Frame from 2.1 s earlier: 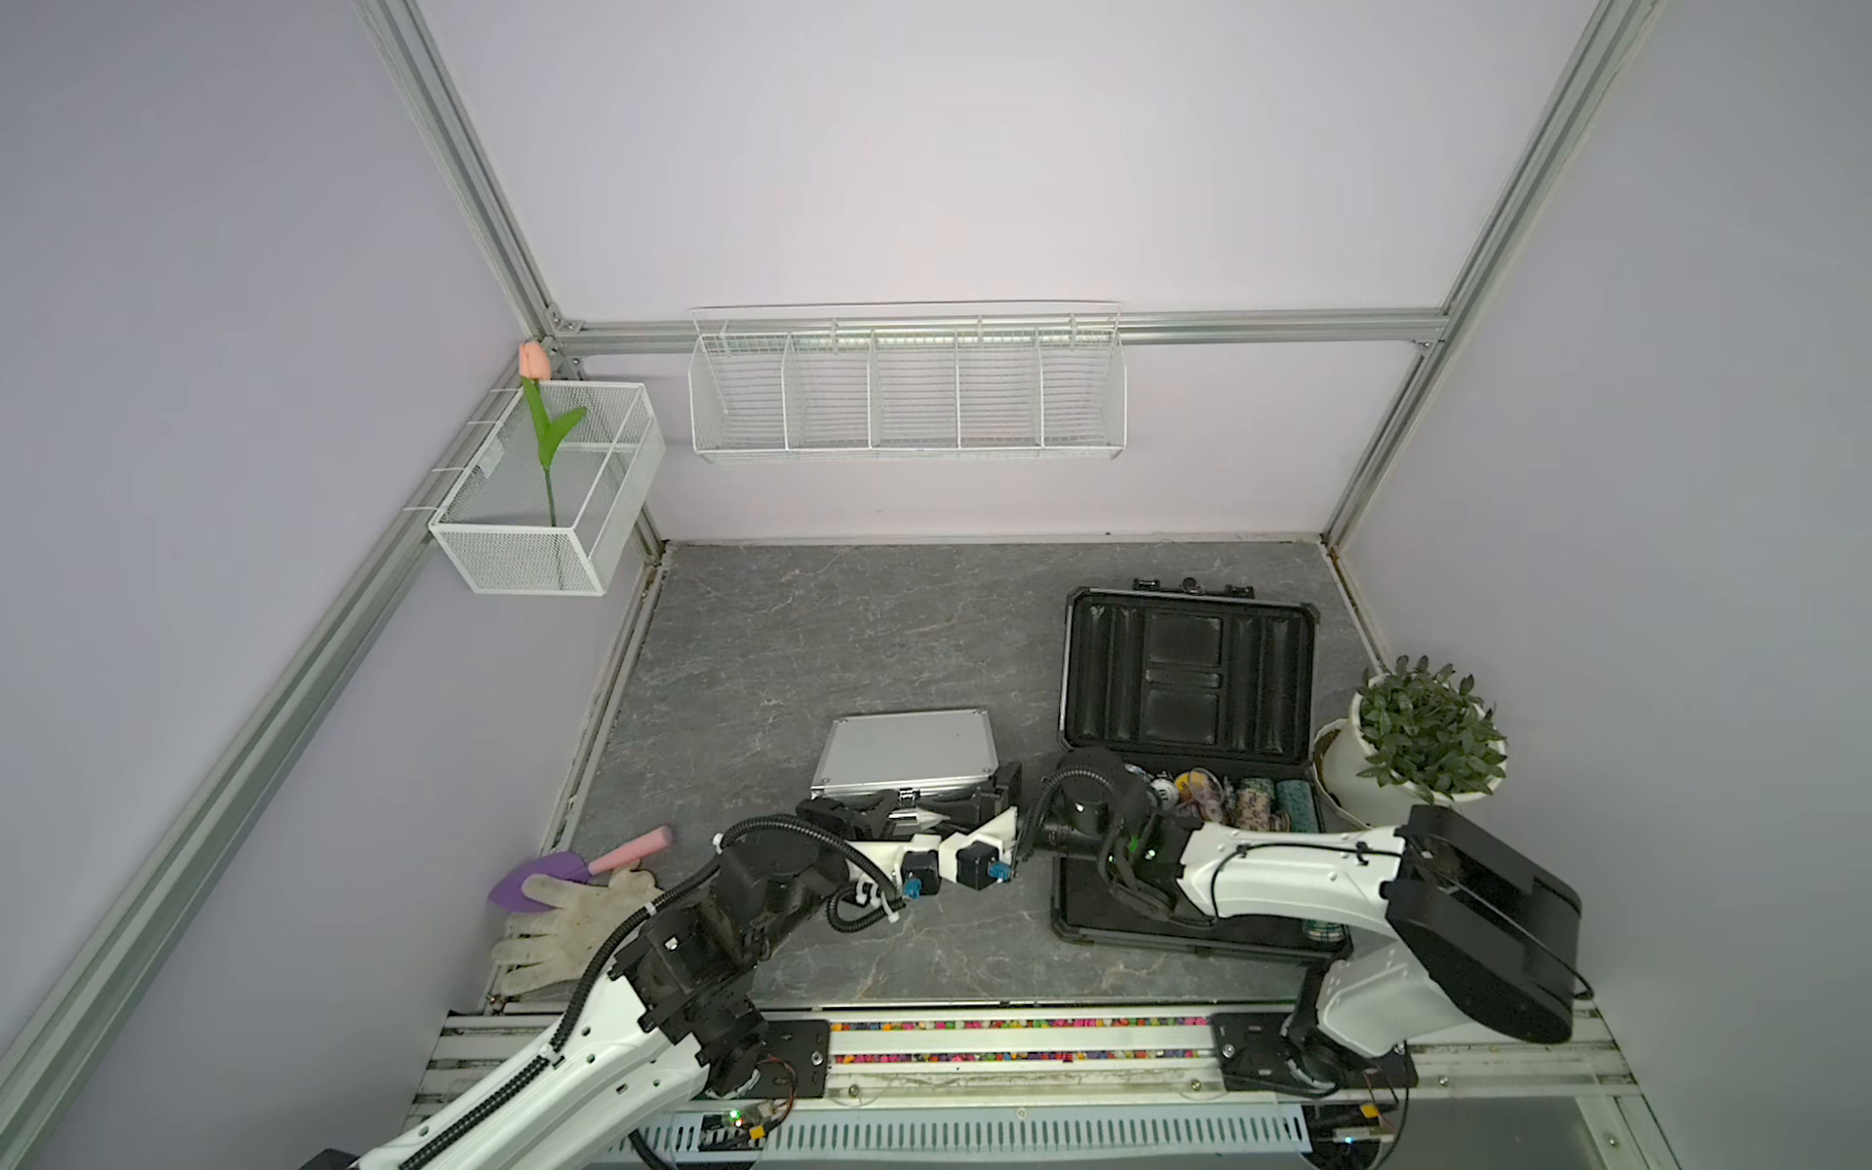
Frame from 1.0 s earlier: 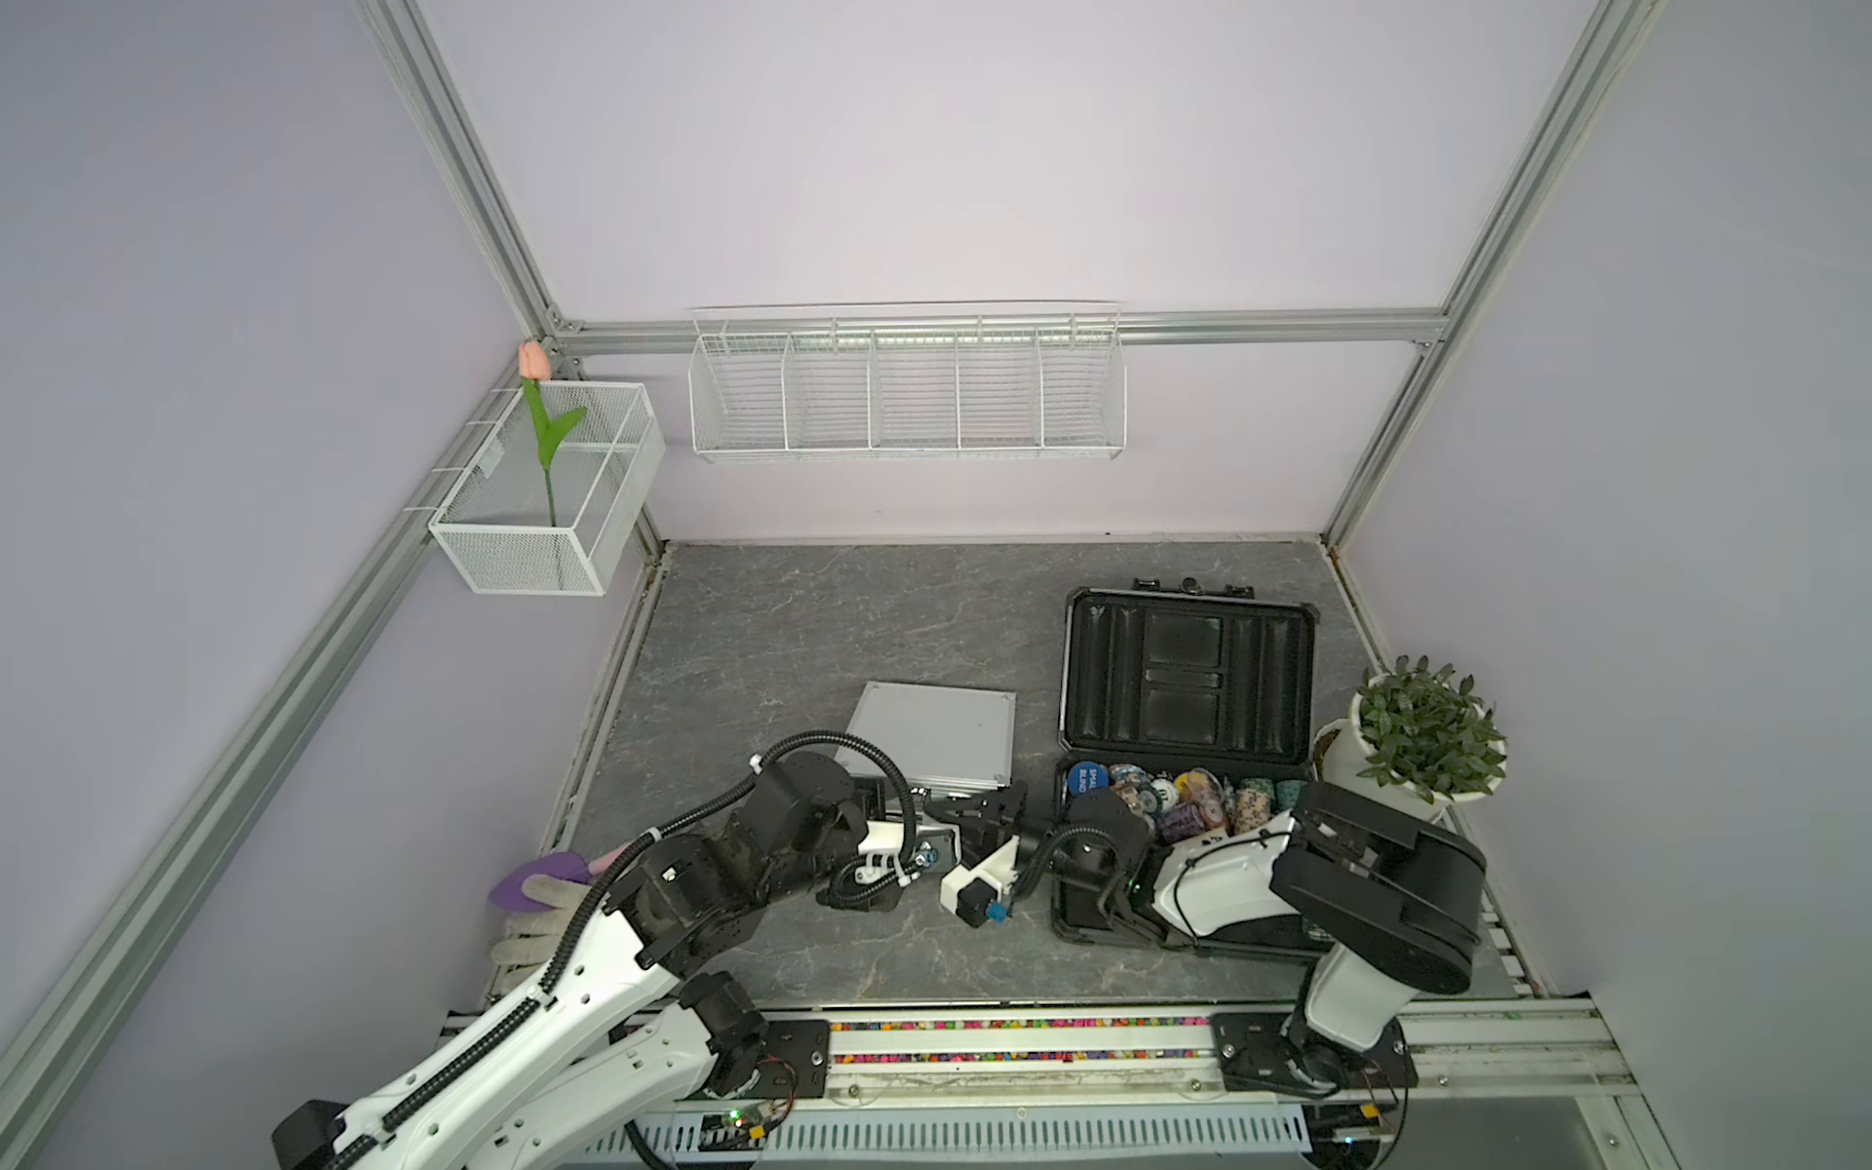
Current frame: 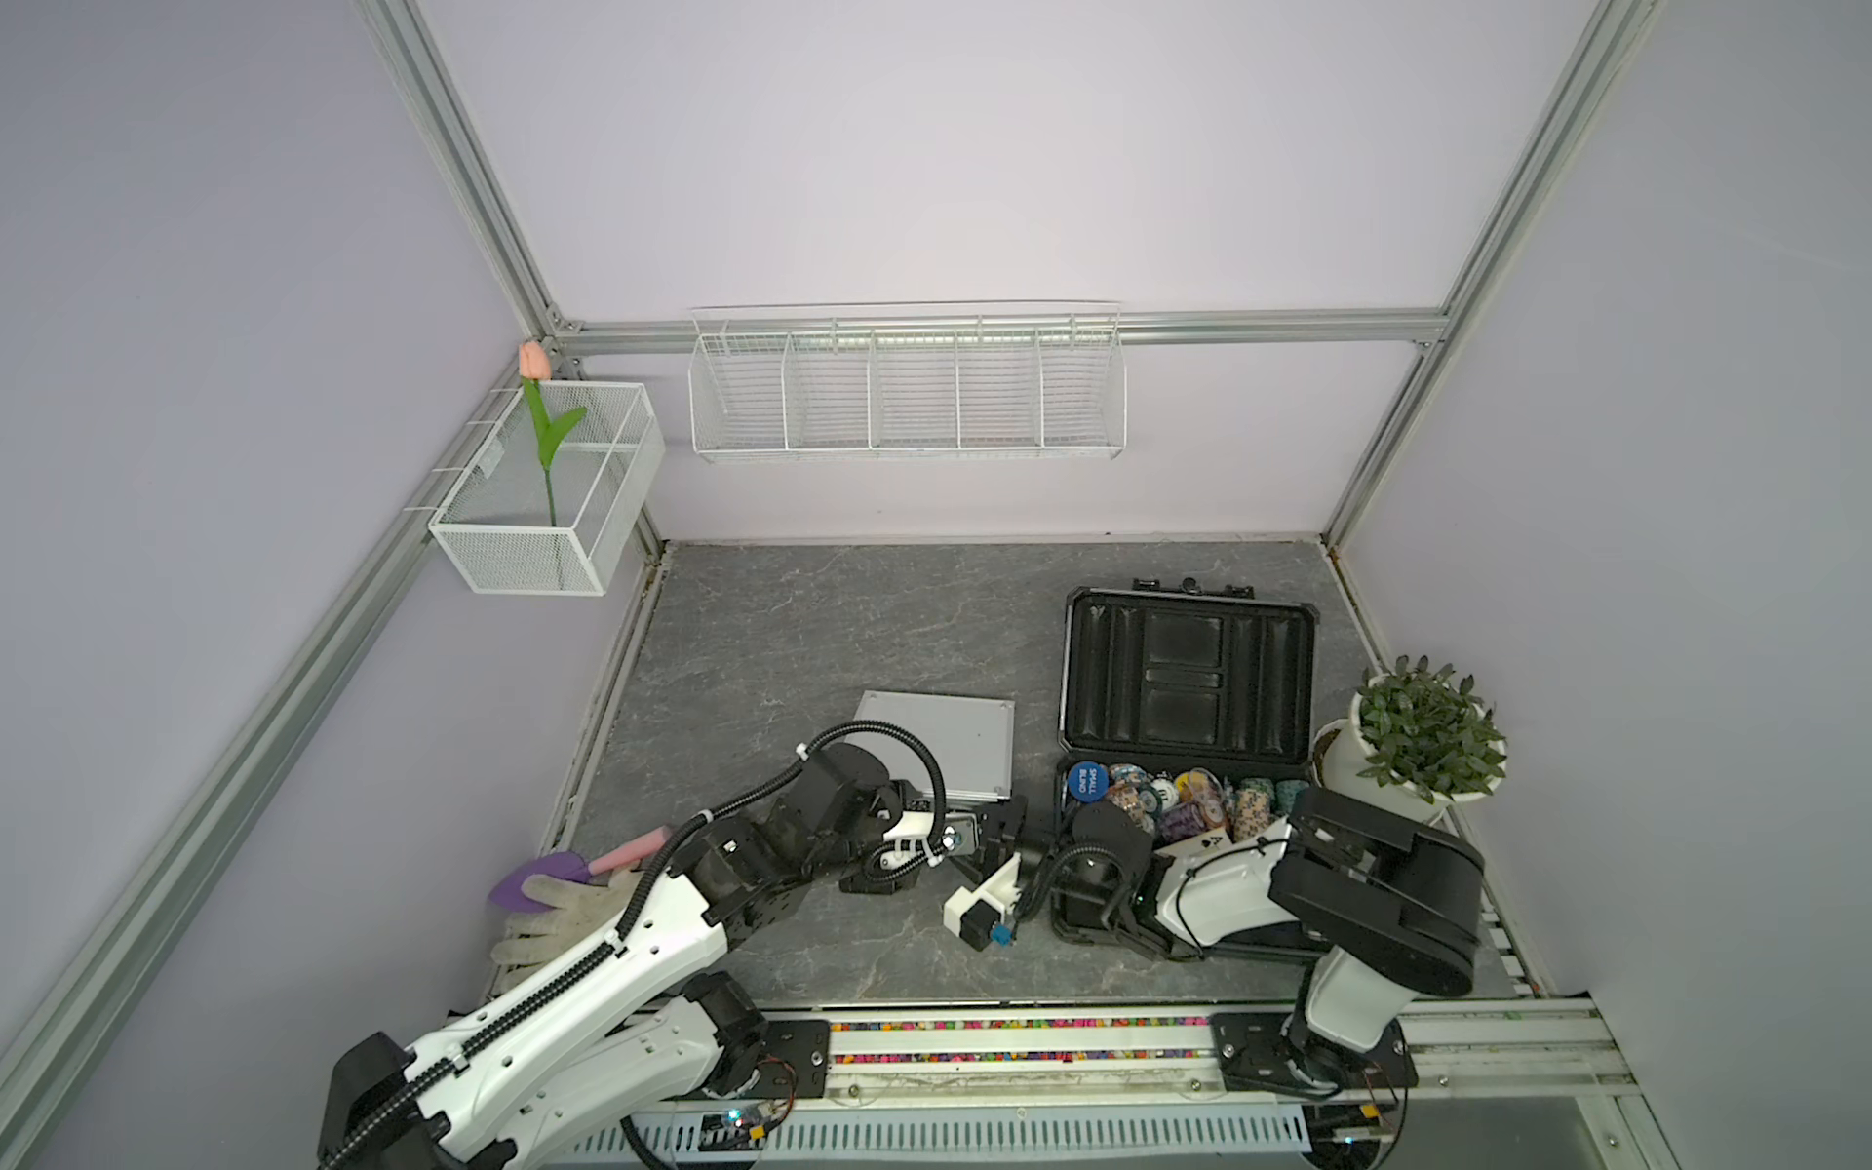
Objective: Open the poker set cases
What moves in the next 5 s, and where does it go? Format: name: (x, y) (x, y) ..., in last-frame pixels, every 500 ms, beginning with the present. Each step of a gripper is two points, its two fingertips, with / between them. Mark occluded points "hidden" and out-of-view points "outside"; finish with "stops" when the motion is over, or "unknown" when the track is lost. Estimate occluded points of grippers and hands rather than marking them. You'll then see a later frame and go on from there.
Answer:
small silver poker case: (930, 766) (930, 766) (930, 766) (929, 766) (928, 766) (927, 766) (927, 766) (926, 768) (923, 773) (918, 790) (914, 806)
robot's left gripper: (918, 795)/(921, 851) (917, 794)/(921, 849) (917, 797)/(920, 848) (915, 801)/(918, 843) (913, 804)/(915, 842) (912, 807)/(913, 842) (910, 812)/(911, 842) (900, 823)/(901, 840) (890, 789)/(897, 848) (884, 794)/(893, 865) (879, 765)/(897, 837)
robot's right gripper: (926, 832)/(926, 823) (926, 832)/(926, 823) (927, 833)/(928, 825) (927, 837)/(927, 829) (926, 838)/(926, 830) (926, 837)/(926, 830) (927, 837)/(927, 829) (925, 837)/(925, 829) (922, 843)/(923, 835) (916, 865)/(916, 858) (915, 921)/(914, 913)

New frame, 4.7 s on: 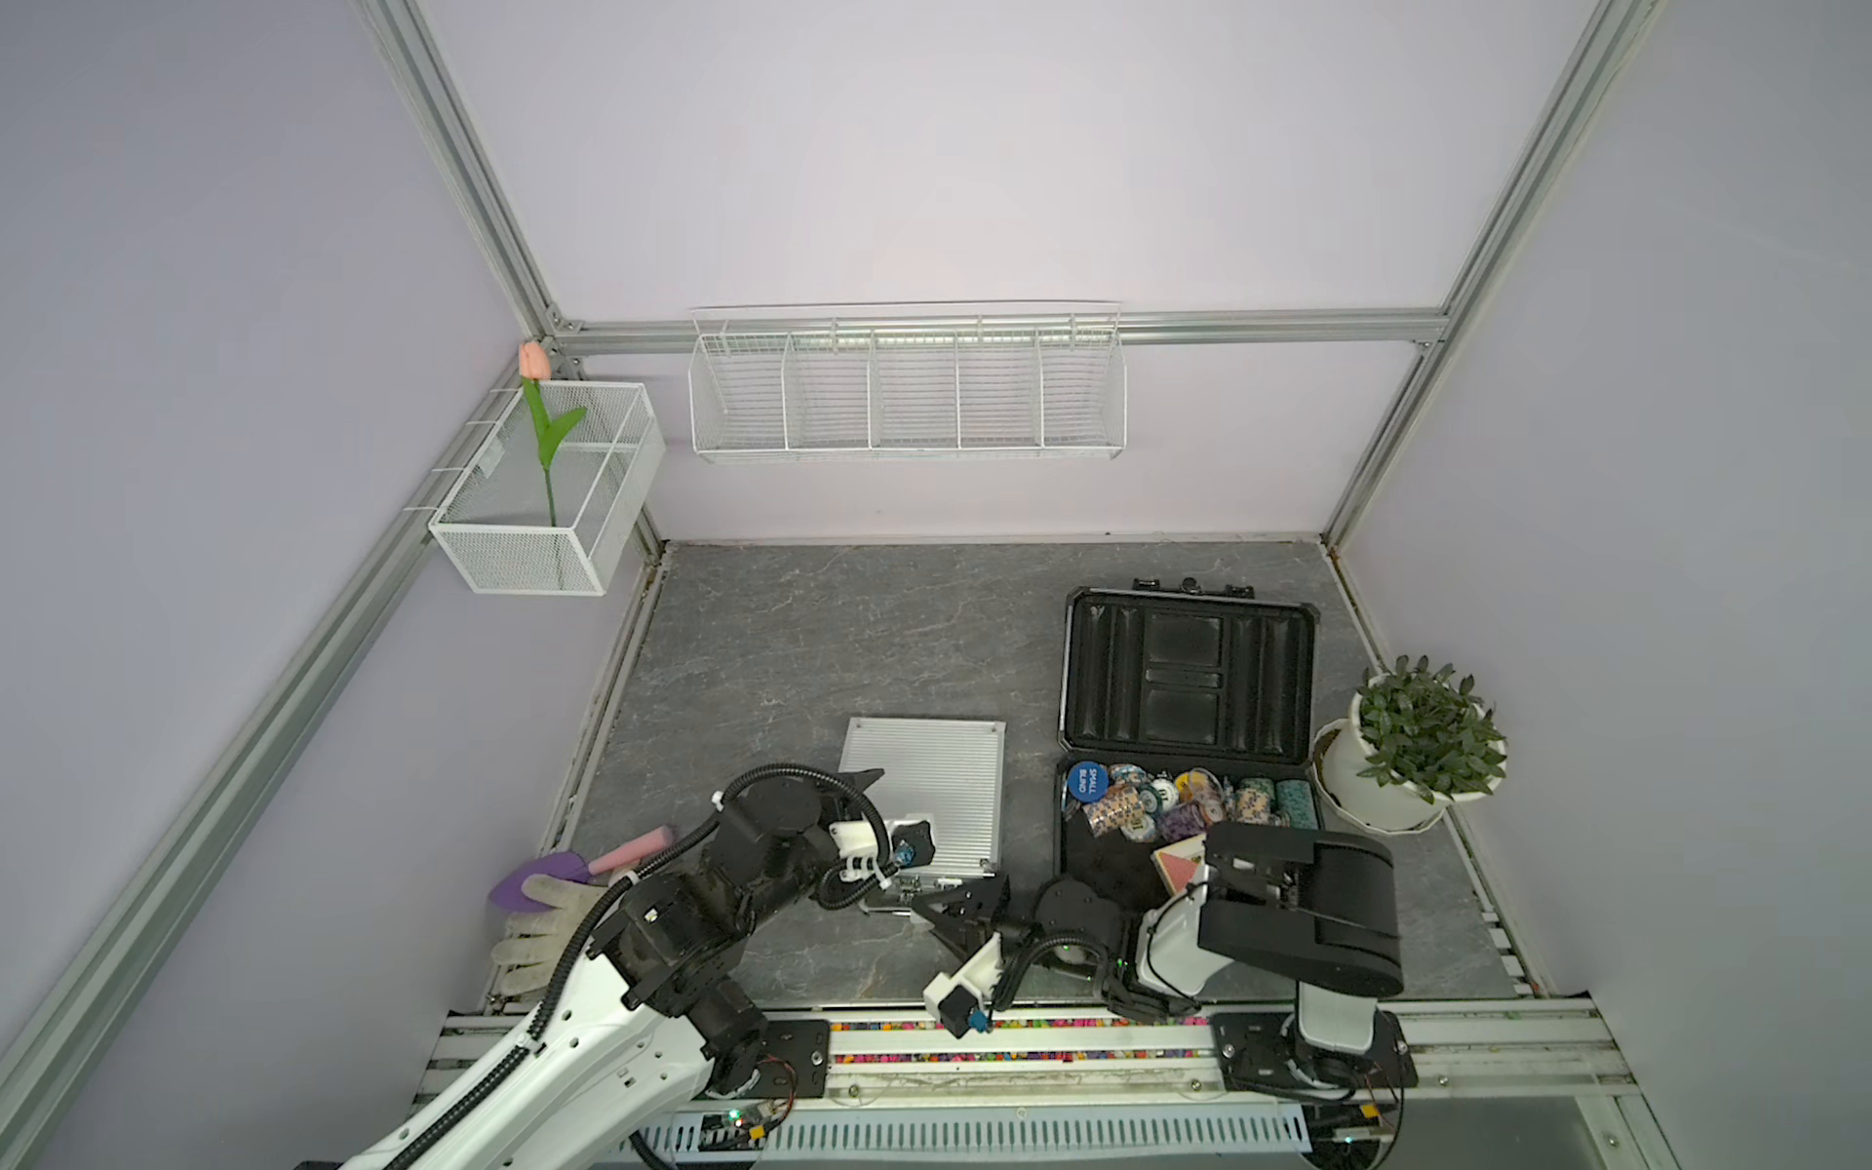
robot's left gripper: (880, 772)/(896, 842) (876, 762)/(894, 835) (875, 762)/(894, 835) (869, 744)/(898, 815) (829, 701)/(892, 743) (760, 723)/(831, 713) (773, 780)/(834, 749) (791, 830)/(841, 791) (809, 861)/(852, 821) stops
robot's right gripper: (916, 910)/(915, 902) (916, 922)/(915, 912) (918, 925)/(918, 896) (919, 903)/(926, 867) (926, 878)/(943, 830) (952, 865)/(984, 808) (996, 855)/(1047, 819) (985, 872)/(1037, 849) (967, 882)/(1017, 871) (952, 884)/(994, 878) (951, 833)/(991, 832)

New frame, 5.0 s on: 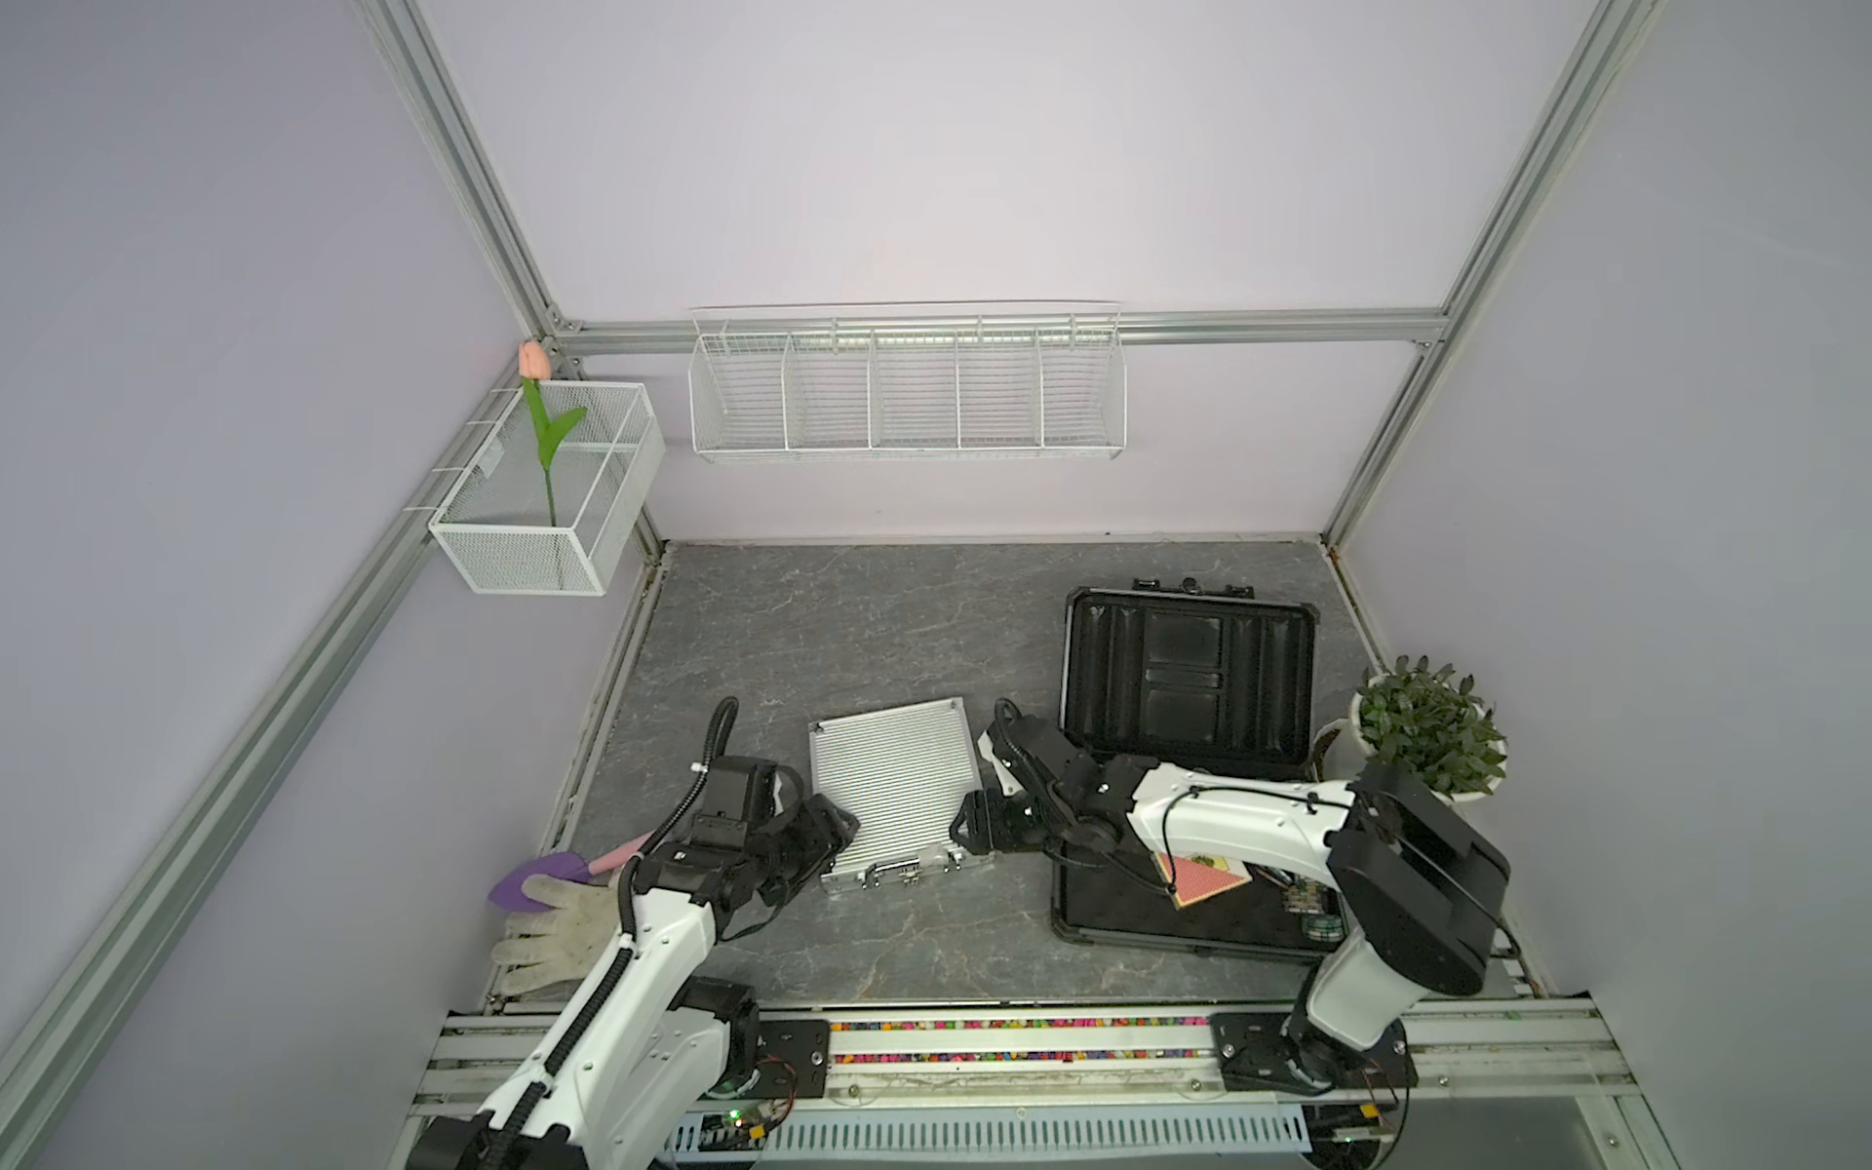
robot's left gripper: (819, 862)/(856, 824) (819, 863)/(854, 826) (817, 858)/(852, 820) (815, 851)/(850, 814) (811, 839)/(847, 802) (801, 822)/(841, 786) (794, 805)/(843, 773) (754, 750)/(827, 739) (806, 727)/(861, 798) (823, 771)/(845, 849) (814, 751)/(829, 820)
robot's right gripper: (950, 834)/(991, 832) (955, 834)/(989, 833) (957, 831)/(989, 832) (956, 820)/(983, 828) (956, 802)/(980, 811) (950, 786)/(971, 796) (936, 781)/(953, 791) (936, 780)/(954, 790) stops

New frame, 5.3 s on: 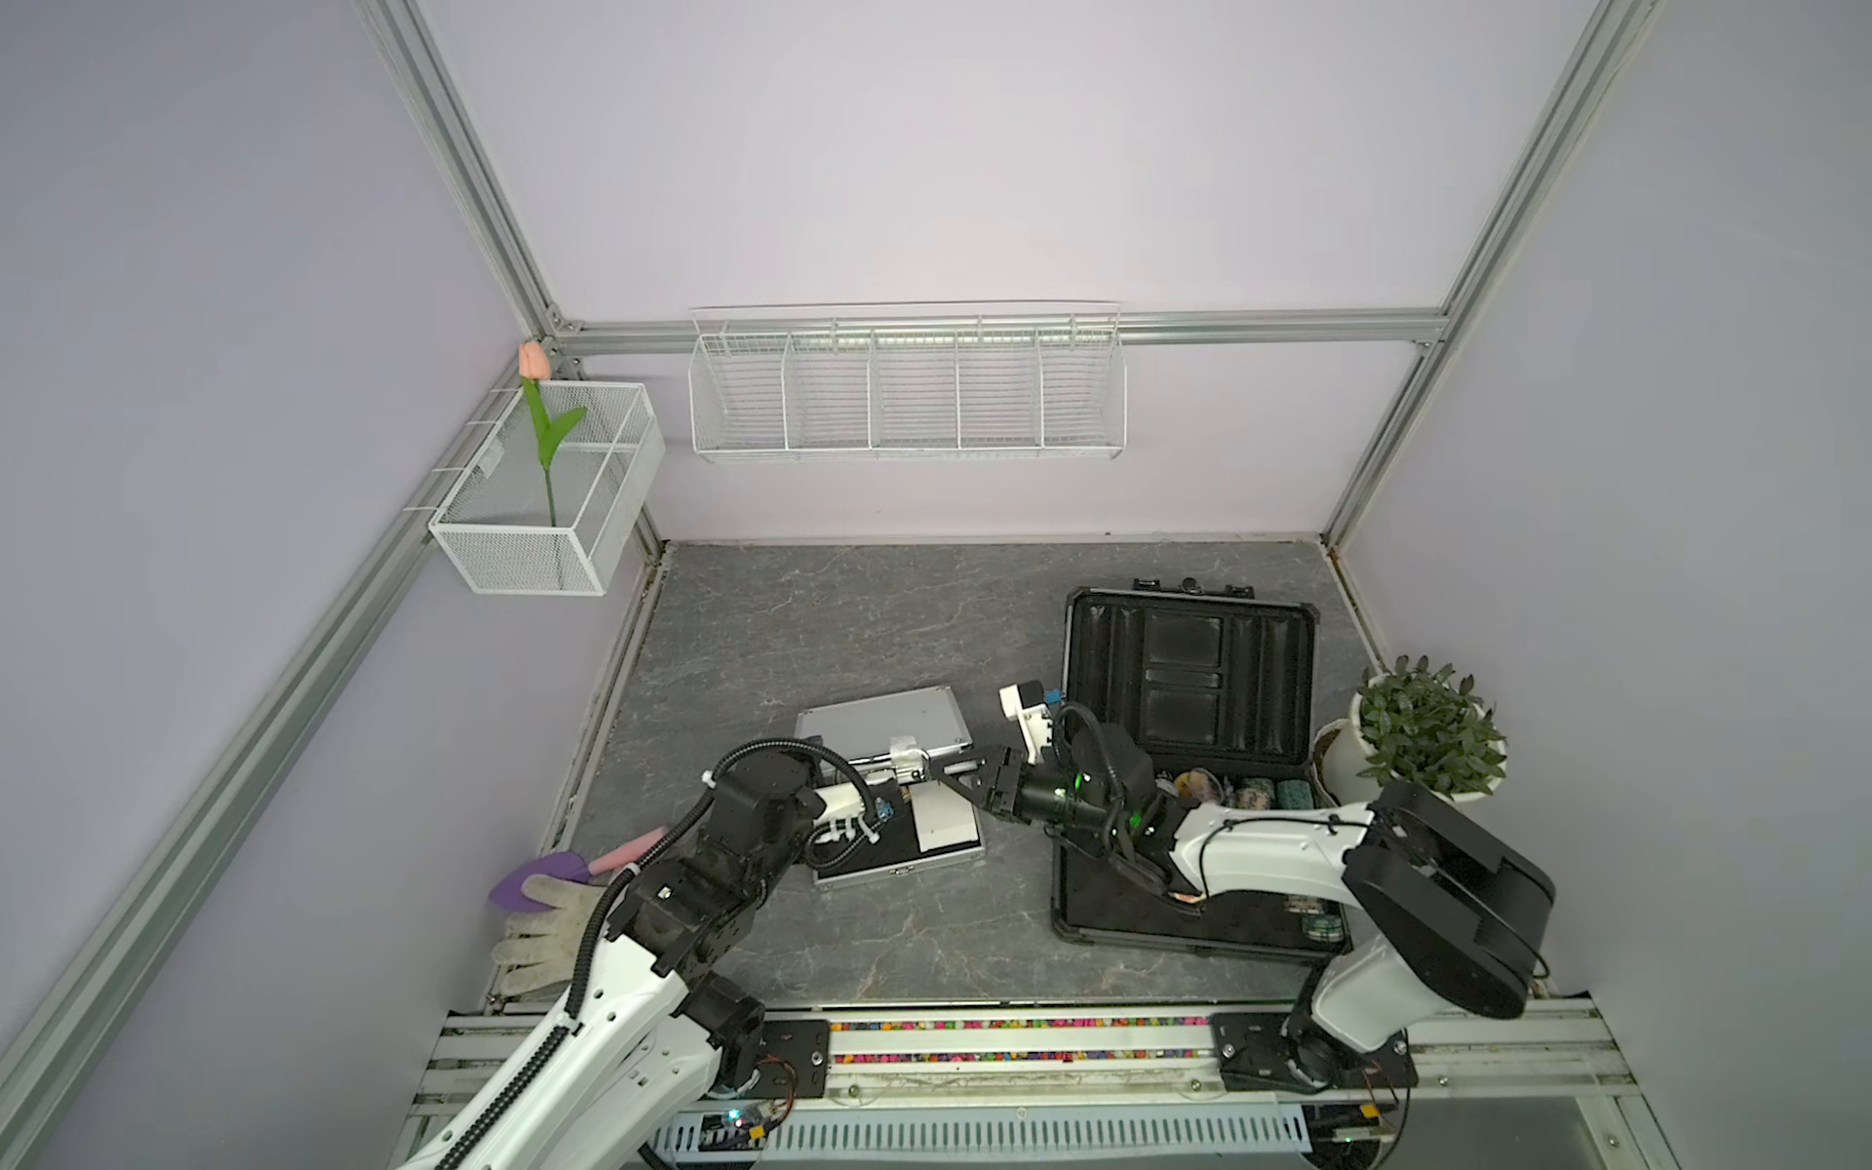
small silver poker case: (889, 778) (889, 778) (889, 776) (888, 772) (885, 765) (883, 756) (882, 749) stops
robot's left gripper: (816, 739)/(833, 801) (813, 732)/(835, 790) (809, 725)/(837, 780) (797, 696)/(835, 746) (786, 658)/(834, 702) (777, 643)/(831, 680) (762, 633)/(823, 660) (758, 628)/(818, 647) (746, 625)/(808, 636) stops
robot's right gripper: (931, 765)/(946, 775) (933, 759)/(947, 769) (934, 755)/(948, 765) (953, 746)/(971, 747) (966, 744)/(992, 741) (974, 741)/(1002, 738) stops

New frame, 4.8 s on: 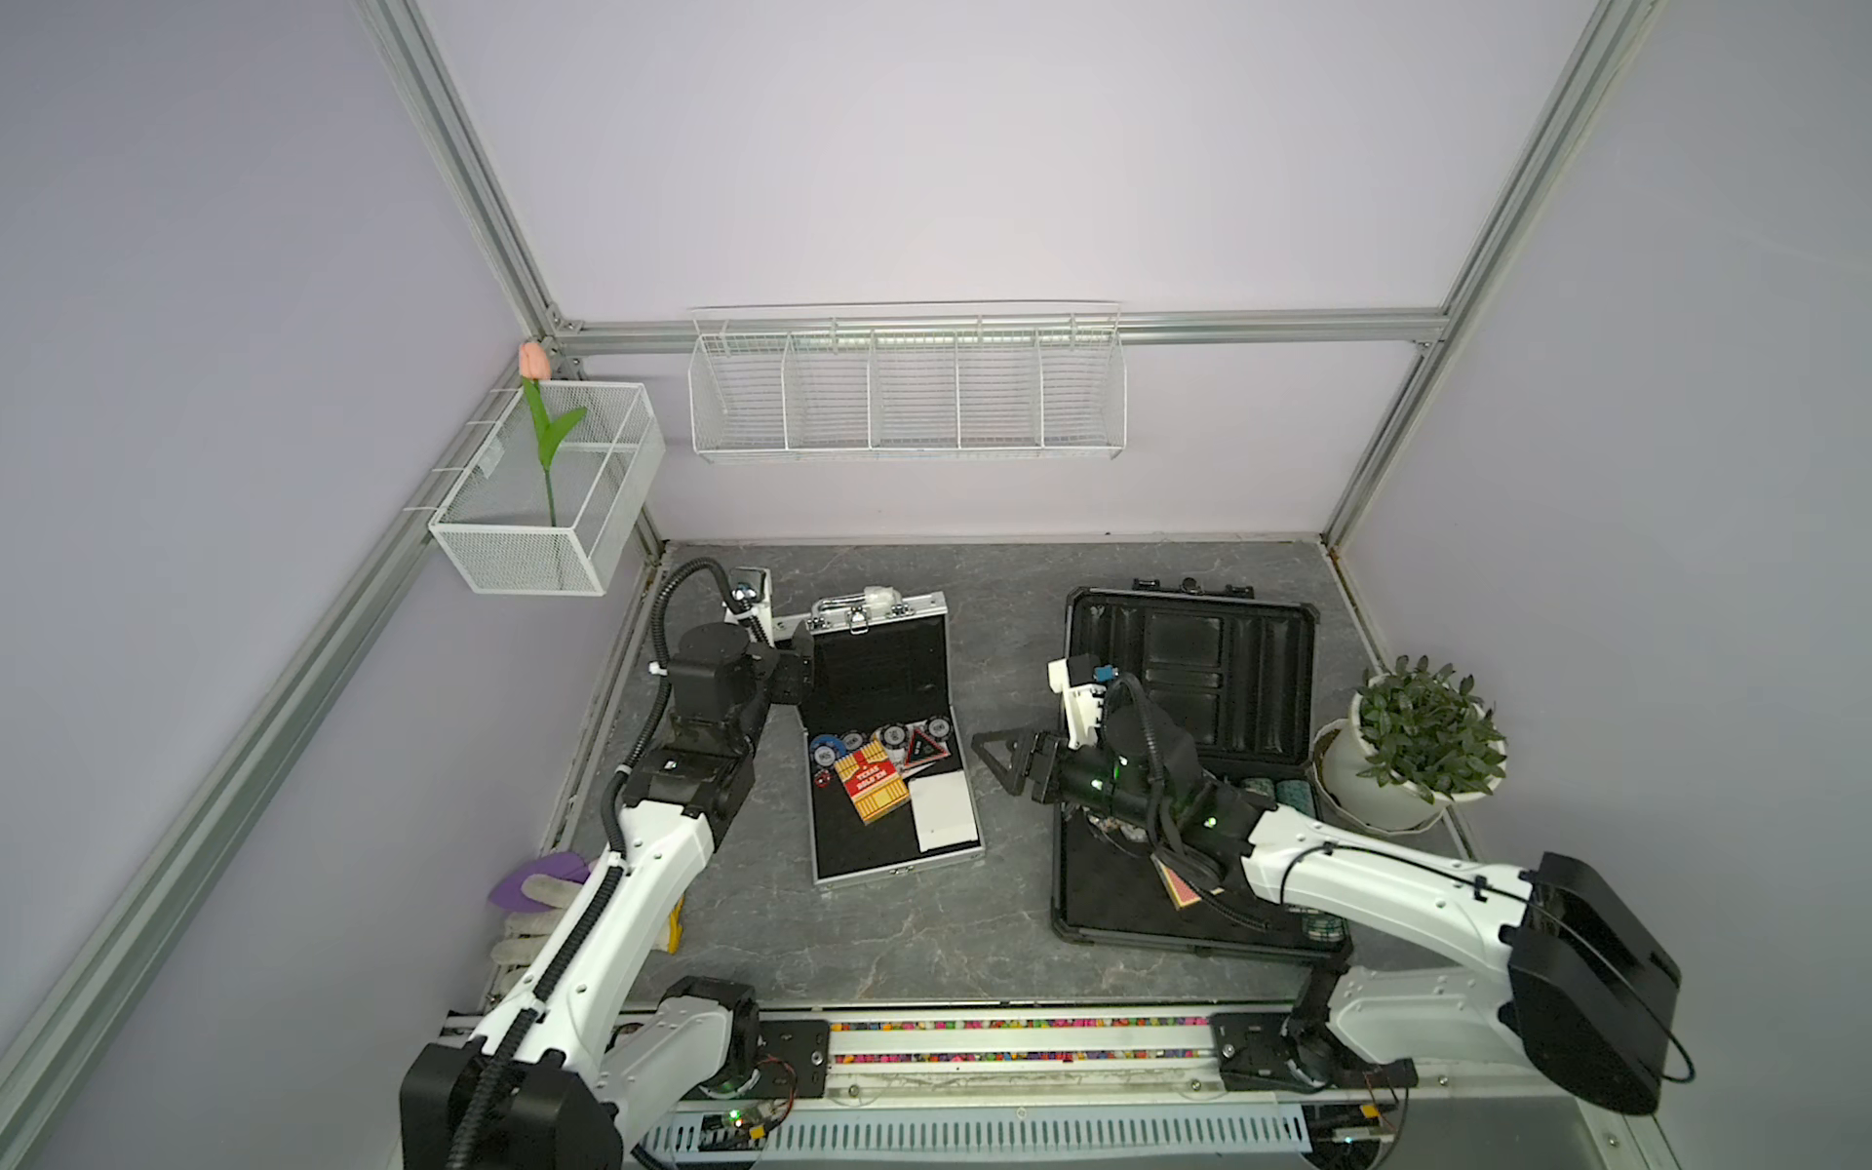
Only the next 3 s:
robot's left gripper: (735, 622)/(800, 627) (733, 619)/(800, 624) (677, 621)/(754, 612) (683, 725)/(752, 702) (682, 718)/(750, 696) (684, 733)/(752, 711) (686, 699)/(759, 678)
robot's right gripper: (973, 740)/(1007, 741) (975, 740)/(1009, 741) (1031, 691)/(1087, 674) (1217, 700)/(1290, 699) (1214, 716)/(1281, 713) (1220, 696)/(1291, 698) (1222, 693)/(1287, 697)

